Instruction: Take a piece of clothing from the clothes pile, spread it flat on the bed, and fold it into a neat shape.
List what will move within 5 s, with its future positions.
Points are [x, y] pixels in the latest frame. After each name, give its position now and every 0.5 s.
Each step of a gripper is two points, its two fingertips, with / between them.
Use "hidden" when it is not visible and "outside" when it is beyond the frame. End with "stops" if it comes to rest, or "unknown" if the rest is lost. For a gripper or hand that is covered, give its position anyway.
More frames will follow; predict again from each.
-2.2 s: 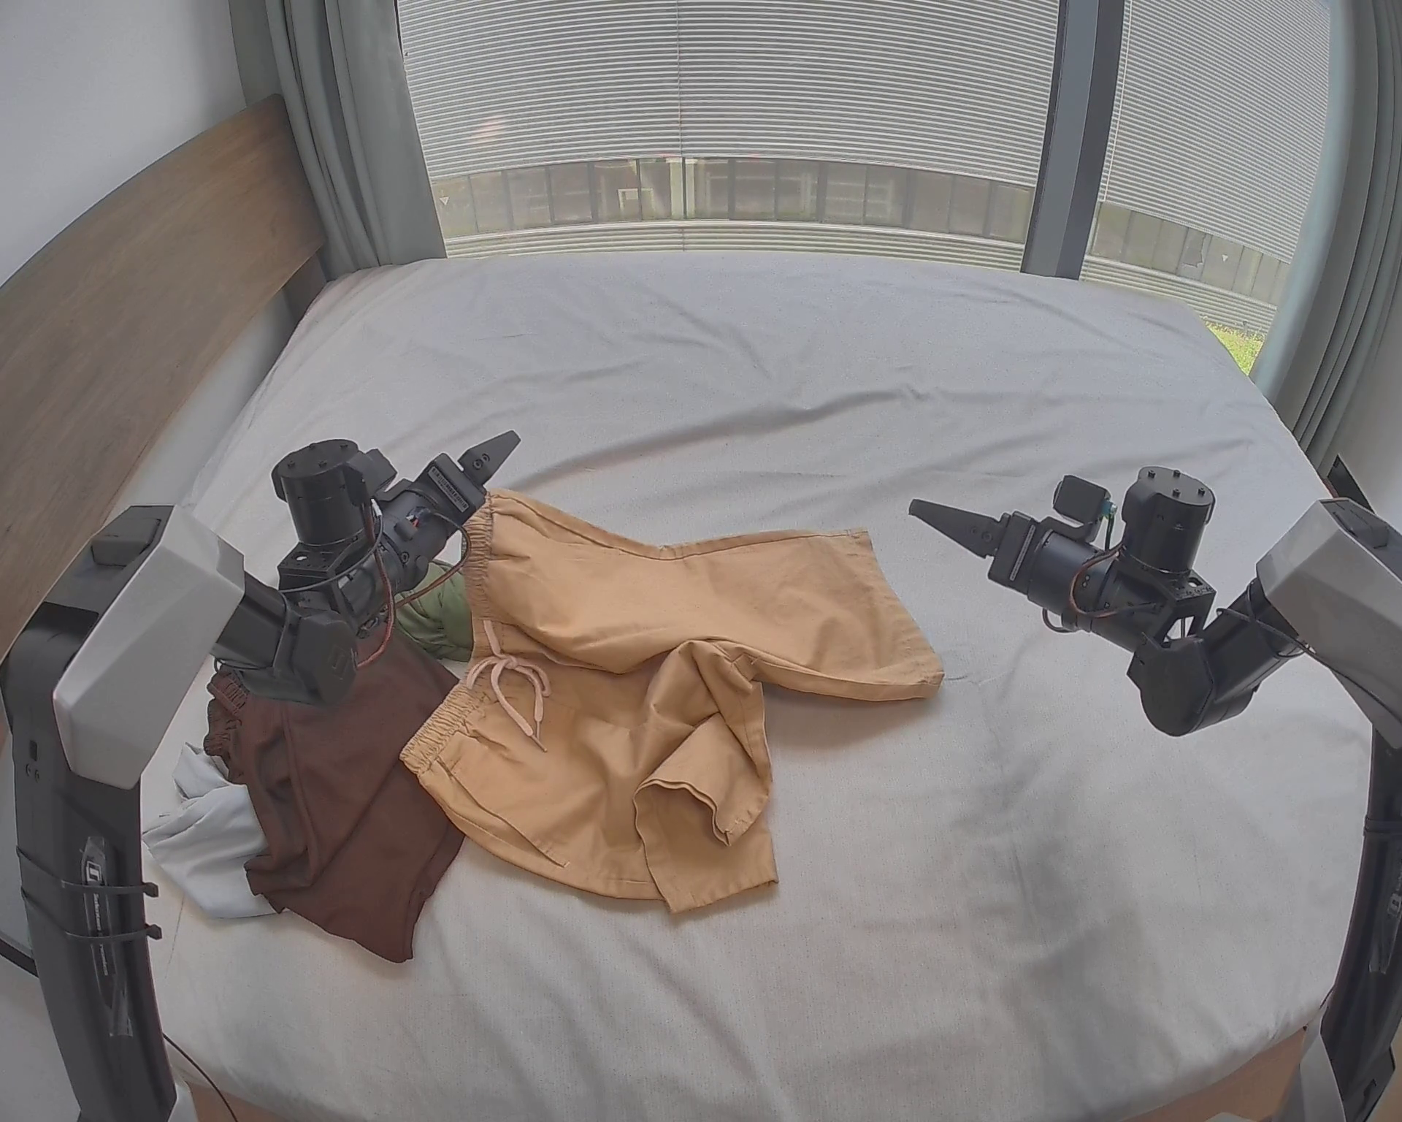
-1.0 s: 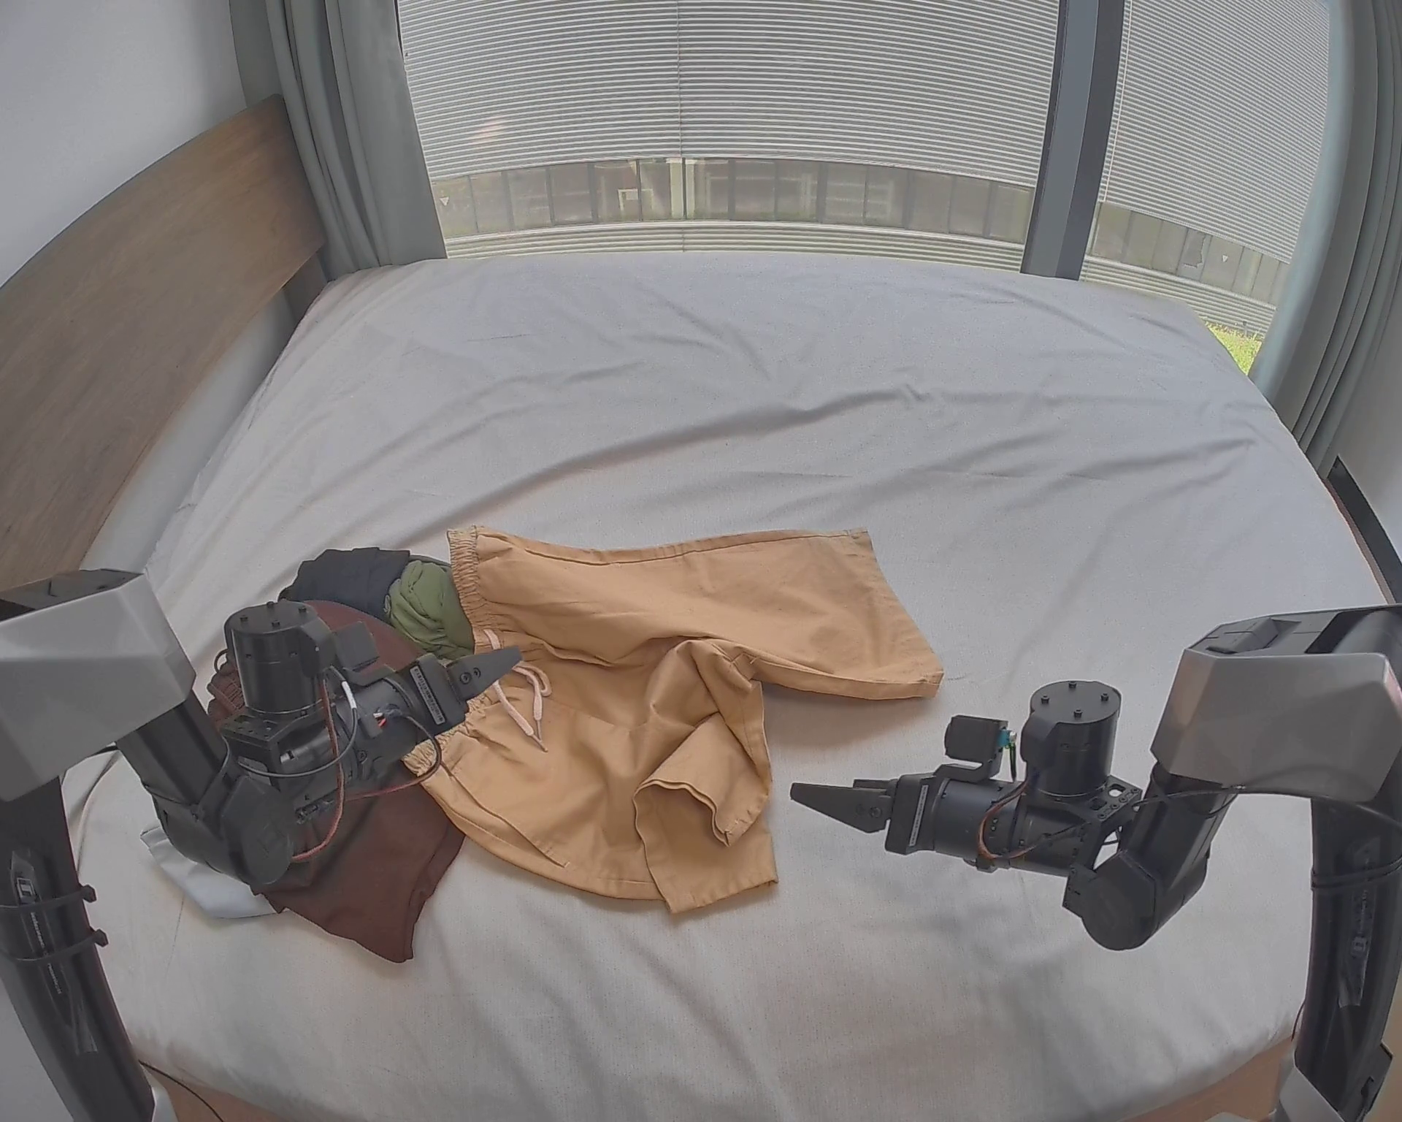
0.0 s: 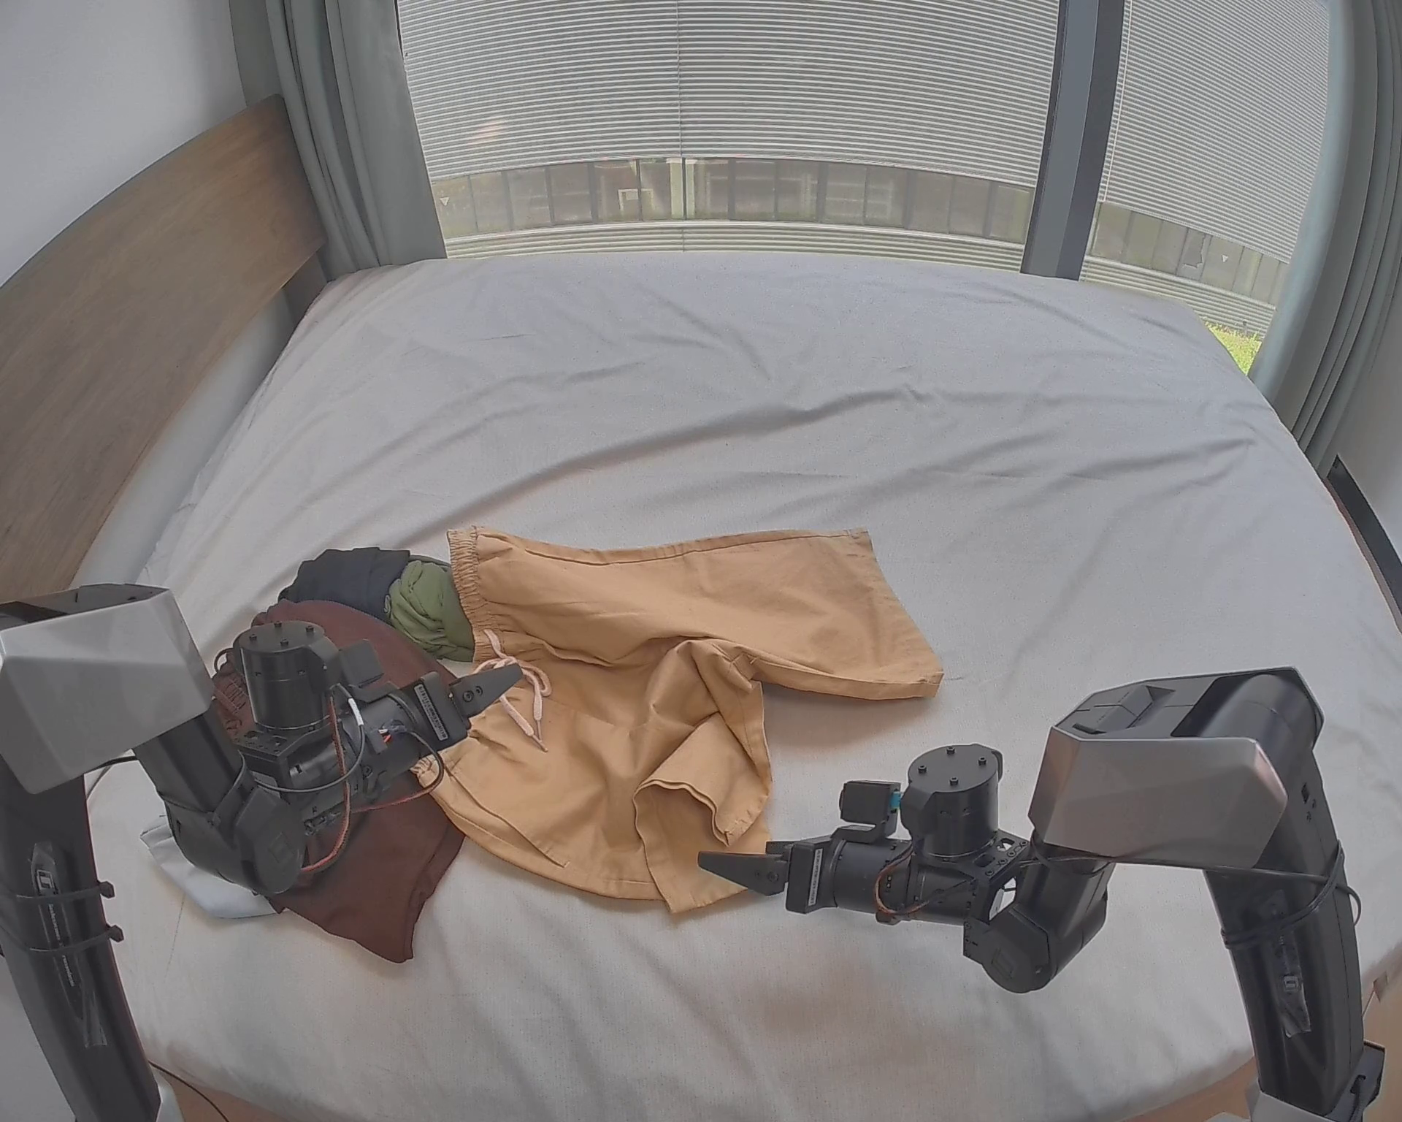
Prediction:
tan shorts: [657, 697] [657, 697] [657, 697] [657, 697] [658, 697] [662, 701] [673, 709] [686, 717] stops
robot's left gripper: [450, 700]/[516, 669] [452, 702]/[518, 672] [452, 702]/[519, 672] [454, 700]/[520, 670] [454, 700]/[520, 670] [455, 698]/[521, 668] [456, 701]/[523, 671] [460, 706]/[526, 676] [457, 705]/[523, 675] [451, 711]/[517, 682] [431, 731]/[496, 703]
robot's right gripper: [703, 849]/[770, 839] [716, 877]/[782, 822] [692, 853]/[757, 786] [694, 839]/[759, 776] [725, 802]/[751, 779] [813, 744]/[816, 741] [891, 689]/[895, 686] [917, 674]/[921, 671] [932, 673]/[998, 625] [922, 713]/[991, 664] [822, 757]/[896, 715]

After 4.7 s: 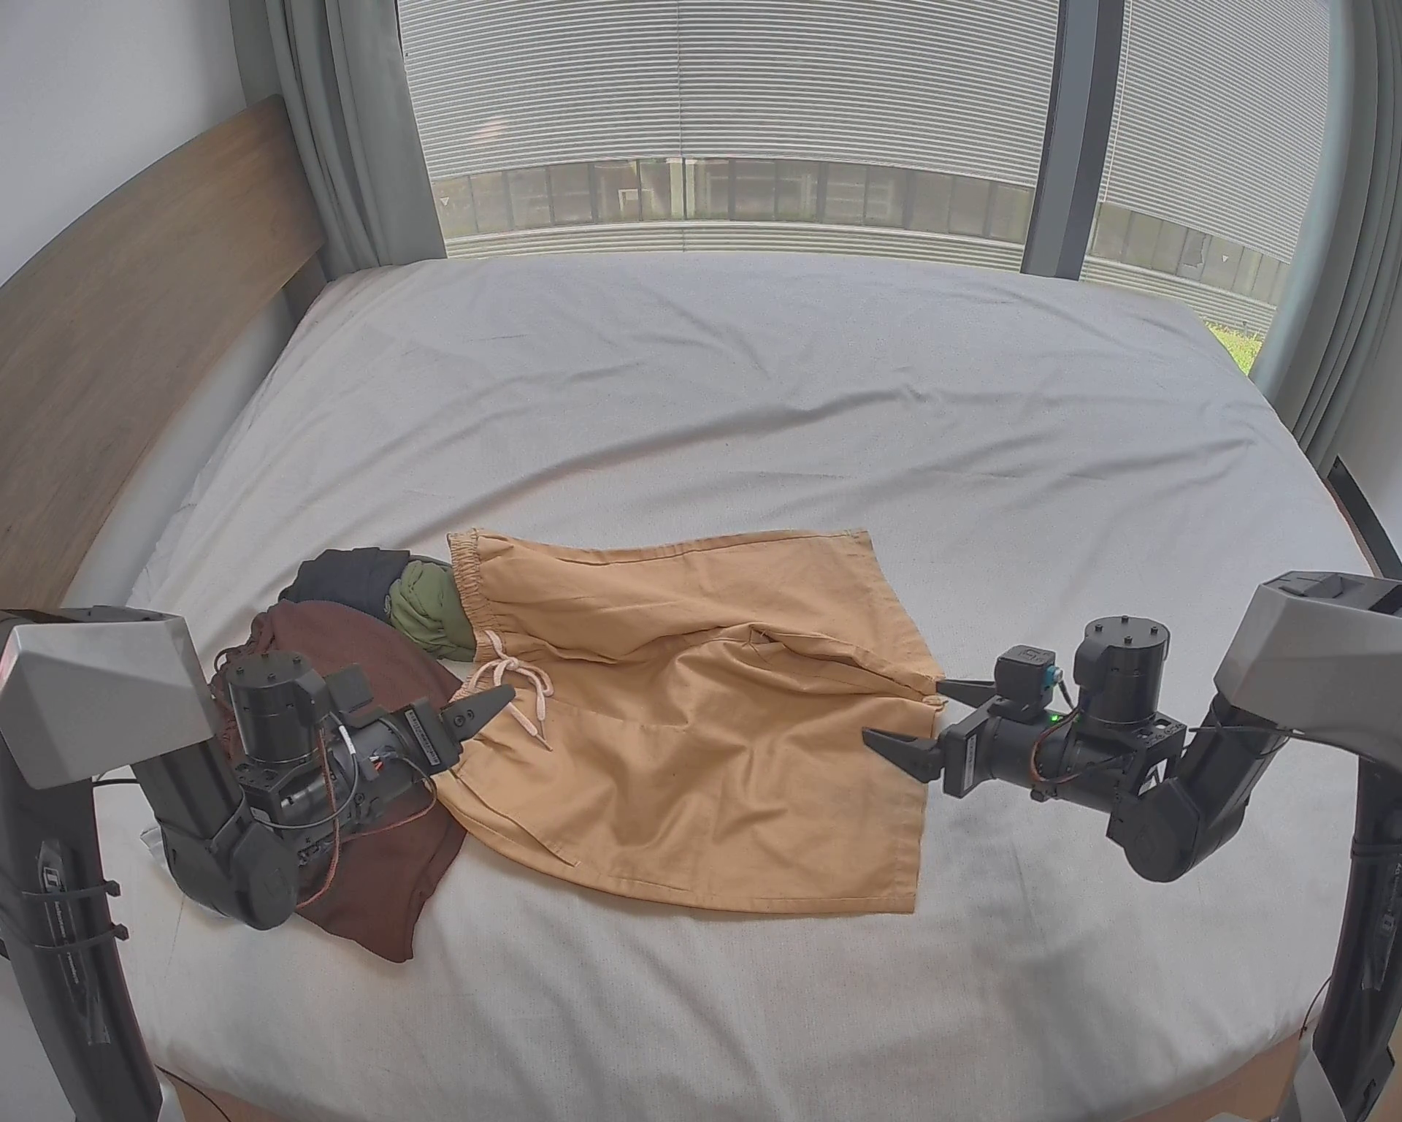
robot's left gripper: [443, 716]/[509, 688] [425, 734]/[489, 706] [406, 766]/[469, 733] [405, 764]/[467, 729] [411, 758]/[472, 724] [437, 746]/[442, 743] [436, 742]/[441, 739] [437, 741]/[442, 739] [437, 739]/[442, 737] [437, 741]/[442, 739] [450, 760]/[455, 757]
robot's right gripper: [871, 723]/[944, 679] [821, 769]/[893, 729] [833, 820]/[900, 784] [839, 817]/[905, 783] [840, 813]/[906, 779] [849, 820]/[914, 788] [867, 873]/[929, 858] [858, 892]/[919, 882] [848, 886]/[907, 881] [881, 889]/[884, 889] [920, 896]/[923, 896]

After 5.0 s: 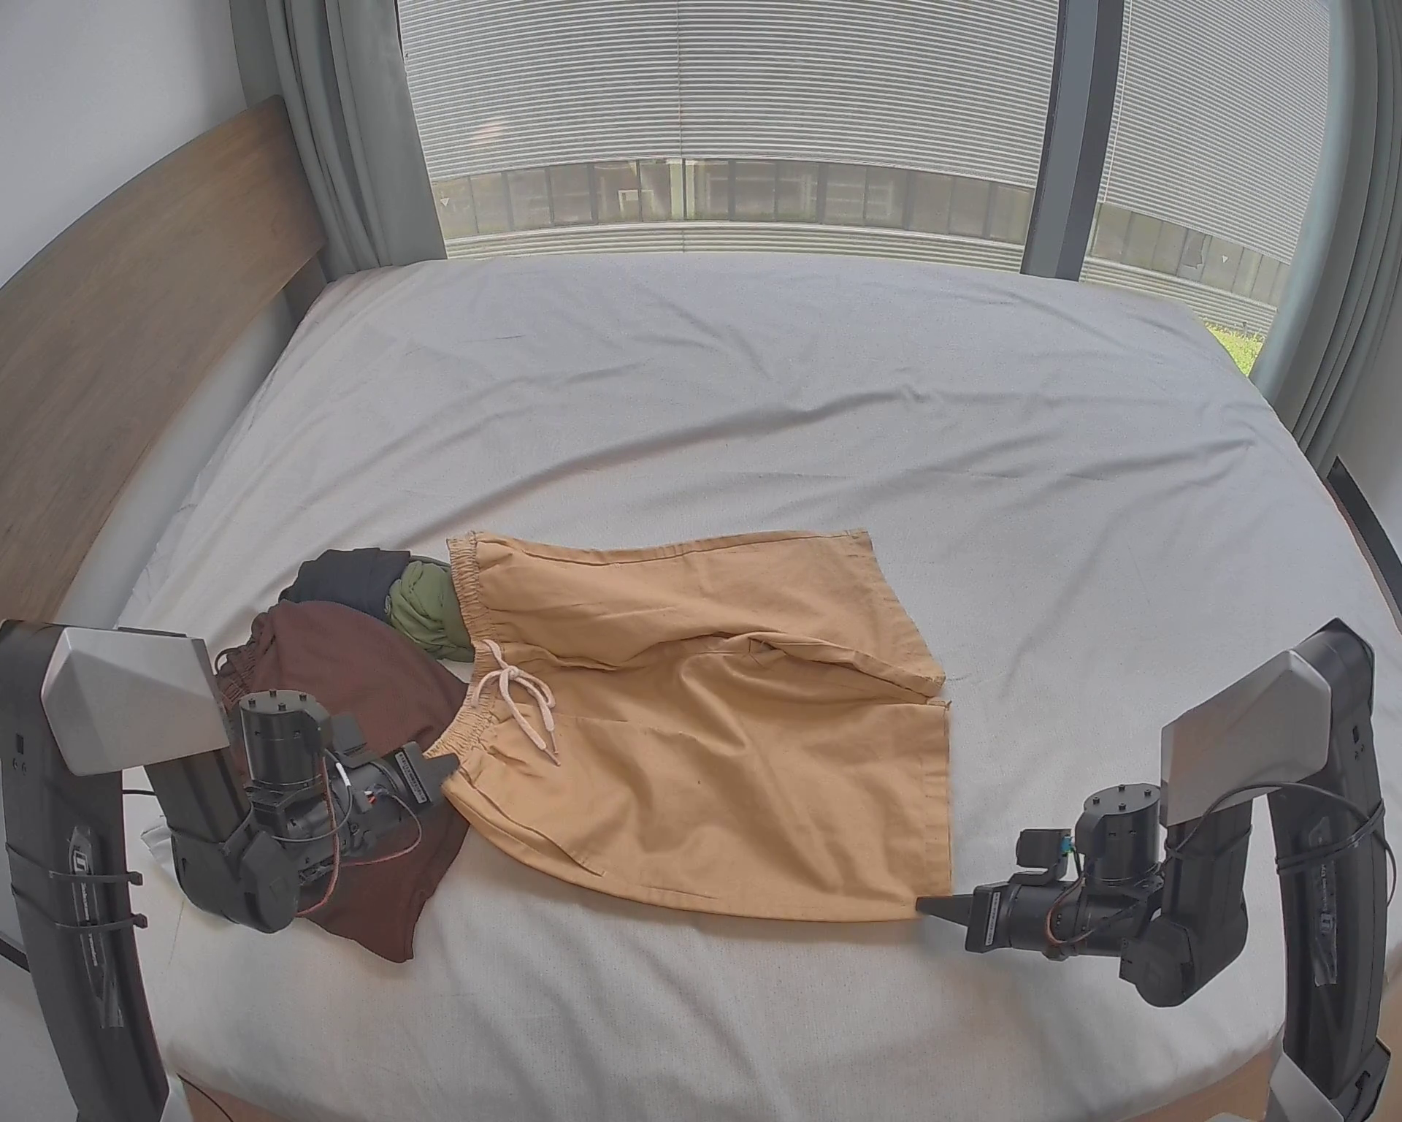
tan shorts: [699, 725] [704, 740] [708, 756] [711, 774] [713, 785] [715, 786] [715, 782] [710, 757] [705, 732] [705, 719] [707, 707]
robot's left gripper: [450, 760]/[455, 757] [463, 811]/[469, 810] [433, 843]/[439, 843] [429, 881]/[435, 881] [423, 916]/[430, 917] [424, 941]/[430, 942] [422, 896]/[429, 897] [429, 840]/[435, 840] [429, 801]/[435, 801] [431, 772]/[437, 771] [426, 753]/[432, 752]
robot's right gripper: [920, 896]/[923, 896] [962, 905]/[965, 905] [972, 941]/[975, 939] [979, 965]/[983, 963] [987, 980]/[991, 979] [987, 981]/[991, 979] [991, 945]/[995, 943] [990, 840]/[993, 838] [986, 784]/[989, 783] [978, 727]/[981, 726] [975, 680]/[978, 680]

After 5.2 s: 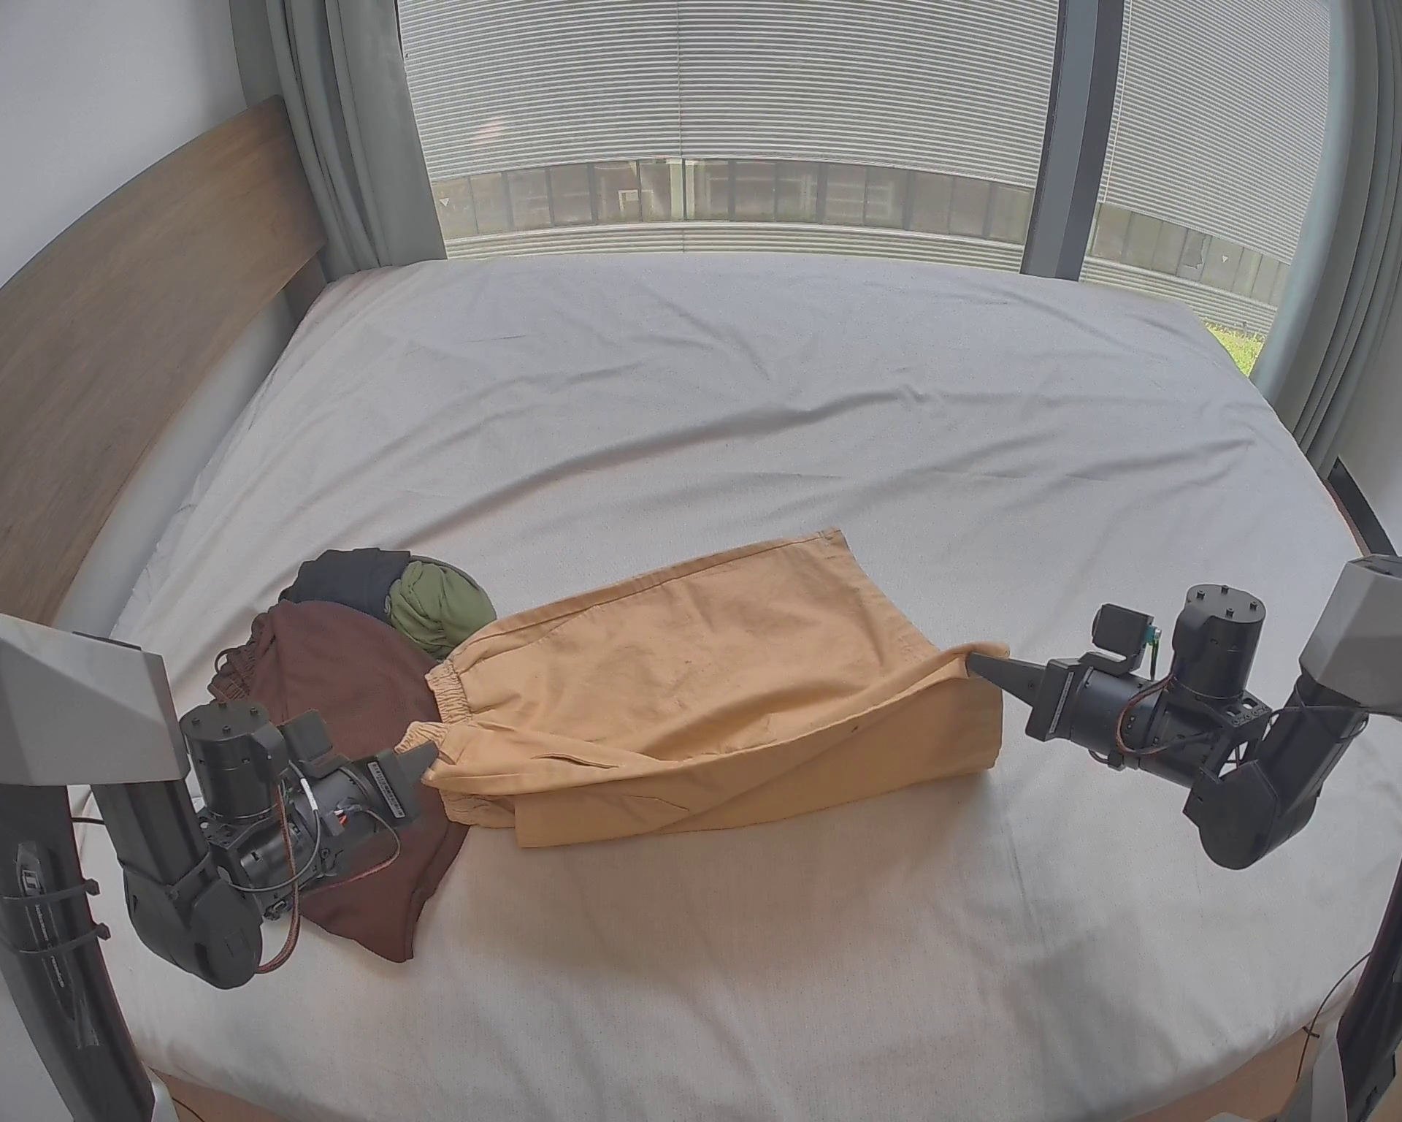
tan shorts: [708, 701] [709, 691] [709, 681] [707, 672] [703, 668] [700, 668] [696, 669] [691, 671] stops
robot's left gripper: [424, 747]/[430, 745] [417, 727]/[423, 725] [411, 713]/[417, 710] [406, 701]/[412, 698] [407, 696]/[413, 693] [410, 688]/[416, 685] [413, 681]/[418, 678] [411, 684]/[418, 679] [358, 678]/[421, 634] [392, 674]/[460, 634] [423, 656]/[502, 648]
robot's right gripper: [973, 654]/[976, 654] [961, 600]/[964, 601] [949, 554]/[952, 555] [929, 524]/[933, 525] [915, 517]/[918, 518] [897, 519]/[901, 520] [885, 526]/[889, 527] [880, 535]/[885, 536] [854, 520]/[917, 534] [861, 598]/[928, 610] [875, 647]/[939, 658]

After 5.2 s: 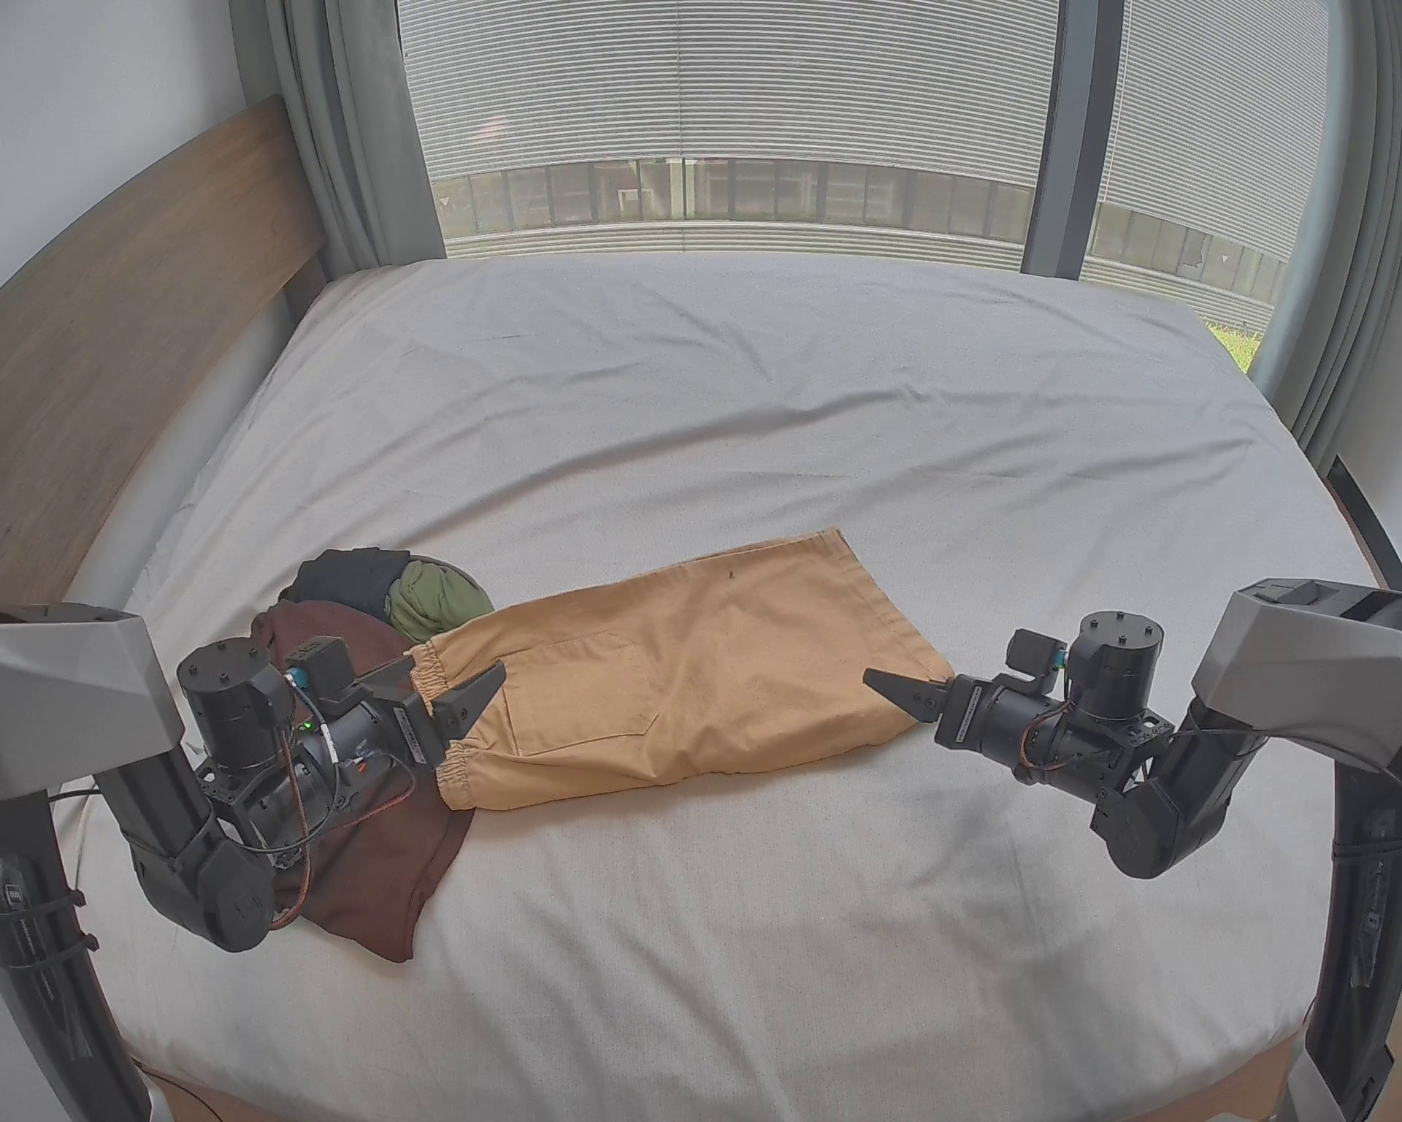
tan shorts: [683, 675] [683, 675] [683, 675] [683, 675] [683, 675] [683, 675] [688, 680] [708, 703] [728, 727] [756, 755] [789, 785]
robot's left gripper: [412, 658]/[497, 665] [396, 675]/[485, 700] [391, 677]/[480, 702] [386, 677]/[474, 700] [386, 677]/[474, 699] [384, 676]/[471, 698] [389, 683]/[476, 701] [392, 683]/[478, 700] [393, 684]/[478, 700] [395, 687]/[480, 702] [400, 696]/[485, 708]
robot's right gripper: [871, 667]/[933, 678] [855, 695]/[915, 710] [843, 719]/[903, 735] [833, 730]/[893, 746] [802, 710]/[861, 731] [779, 687]/[837, 709] [803, 707]/[829, 718] [821, 724]/[825, 726] [851, 766]/[855, 767] [908, 817]/[913, 818] [943, 848]/[947, 848]

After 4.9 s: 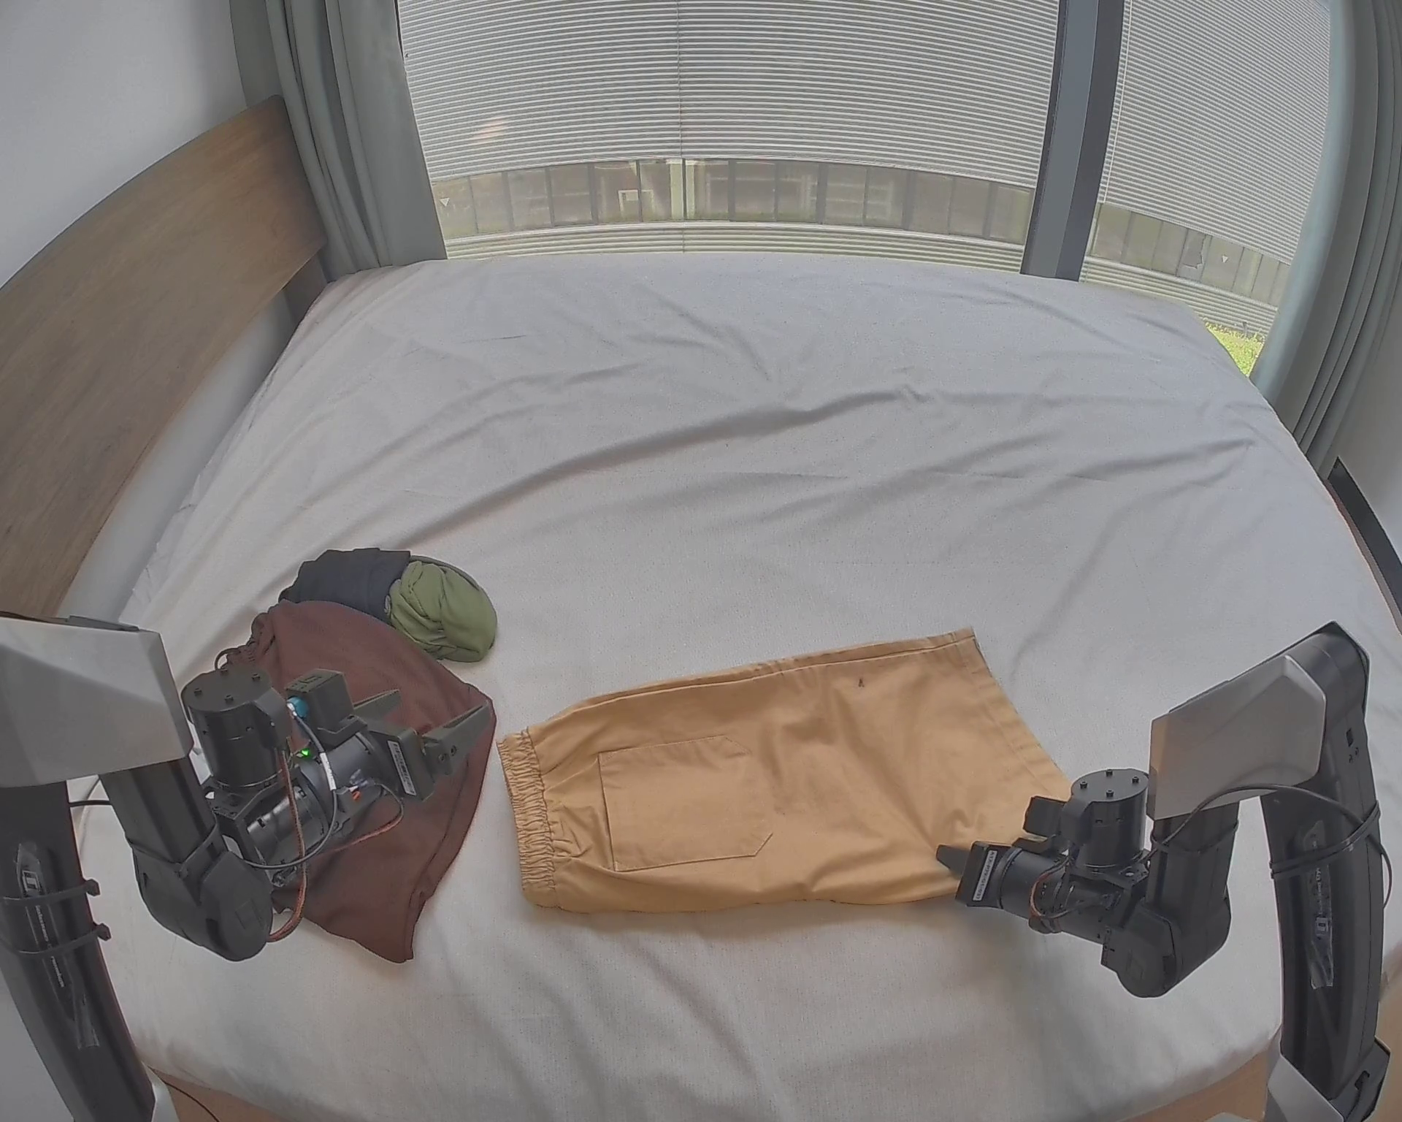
tan shorts: [789, 785] [789, 787] [789, 787] [789, 787] [789, 787] [789, 787] [789, 787] [790, 787] [790, 785] [778, 787] [744, 791]
robot's left gripper: [399, 693]/[484, 707] [430, 707]/[508, 700] [442, 714]/[520, 706] [456, 750]/[531, 733] [489, 787]/[558, 762] [513, 814]/[580, 790] [556, 818]/[620, 789] [564, 813]/[626, 784] [577, 800]/[585, 796] [567, 799]/[577, 794] [513, 780]/[523, 775]
robot's right gripper: [943, 846]/[948, 847] [911, 856]/[975, 861] [892, 906]/[966, 899] [849, 825]/[917, 821] [858, 811]/[923, 811] stops

